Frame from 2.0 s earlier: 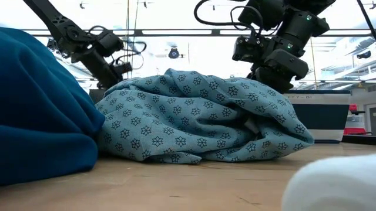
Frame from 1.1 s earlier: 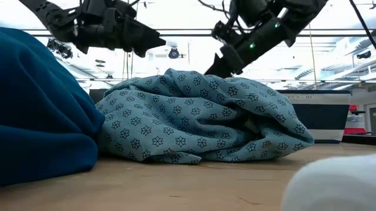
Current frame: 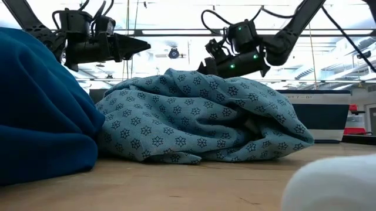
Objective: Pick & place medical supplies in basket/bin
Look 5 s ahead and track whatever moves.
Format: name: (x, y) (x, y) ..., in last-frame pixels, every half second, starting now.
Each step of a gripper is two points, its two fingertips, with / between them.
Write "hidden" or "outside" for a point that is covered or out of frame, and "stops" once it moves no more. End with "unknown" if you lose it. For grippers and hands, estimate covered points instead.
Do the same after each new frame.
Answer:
robot's left gripper: (150, 46)/(147, 44) (153, 56)/(150, 54) (153, 55)/(150, 52) (154, 54)/(151, 51) (154, 57)/(150, 53) (154, 58)/(150, 54) (154, 59)/(150, 55) stops
robot's right gripper: (180, 77)/(185, 80) (181, 76)/(186, 78) (180, 78)/(184, 80) (187, 84)/(189, 84) (236, 83)/(229, 90) (314, 79)/(287, 90) outside/(346, 84) outside outside outside (292, 107)/(292, 107)

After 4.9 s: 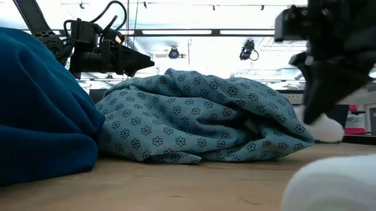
white gauze roll: (316, 124) (228, 81) hidden hidden hidden hidden hidden hidden hidden hidden hidden
robot's right gripper: (300, 115)/(300, 115) (227, 68)/(227, 68) (180, 54)/(180, 54) (190, 83)/(190, 83) (192, 97)/(192, 97) (194, 104)/(194, 104) (193, 106)/(195, 105) (192, 105)/(195, 104) (193, 94)/(191, 93) (226, 58)/(211, 66) outside/(242, 40)

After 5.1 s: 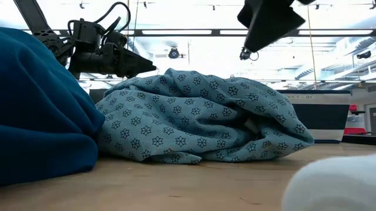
white gauze roll: (340, 189) (340, 189) (340, 189) (320, 186) (304, 172) (192, 5) (152, 10) (160, 40) hidden hidden hidden
robot's right gripper: outside/(245, 42) outside/(299, 77) outside/(313, 138) outside/(335, 183) (358, 165)/(341, 163) outside (146, 10)/(146, 12) (169, 58)/(170, 58) (188, 95)/(189, 95) (196, 109)/(197, 109) (196, 110)/(199, 109)

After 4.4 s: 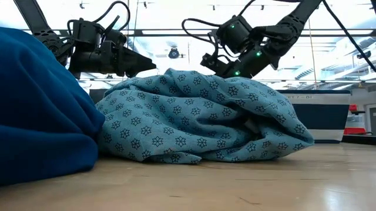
robot's right gripper: (194, 105)/(194, 105) (196, 110)/(198, 109) (189, 104)/(192, 101) (194, 91)/(196, 87) (301, 98)/(297, 96) outside outside outside outside outside outside

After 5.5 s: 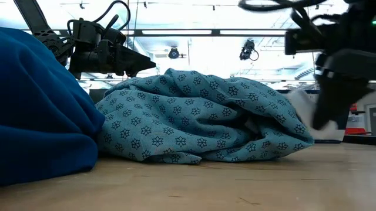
white gauze roll: (311, 115) (242, 49) hidden (182, 26) (187, 72) hidden hidden hidden hidden hidden hidden
robot's right gripper: (310, 122)/(310, 121) (238, 63)/(239, 63) outside (175, 17)/(175, 18) (181, 77)/(181, 77) (182, 94)/(183, 95) (176, 113)/(177, 113) (178, 115)/(182, 115) (177, 108)/(182, 106) (189, 89)/(189, 88) (206, 50)/(200, 62)

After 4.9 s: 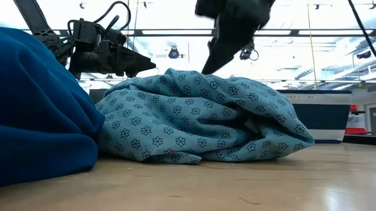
light blue patterned hospital gown: (200, 118) (192, 119) (185, 120) (178, 121) (182, 99) (199, 83) (201, 93) (198, 108) (195, 123) (199, 118) (202, 113)
dark blue cloth: (40, 111) (40, 111) (40, 111) (40, 111) (40, 111) (40, 111) (40, 111) (40, 111) (40, 111) (33, 116) (26, 120)
robot's right gripper: (205, 66)/(201, 73) (201, 60)/(199, 78) (199, 143)/(195, 135) (198, 161)/(199, 158) (194, 92)/(195, 92) (201, 16)/(202, 16) (194, 44)/(197, 46) (185, 60)/(189, 69) (187, 157)/(187, 152) (175, 165)/(177, 165) (188, 124)/(188, 124)

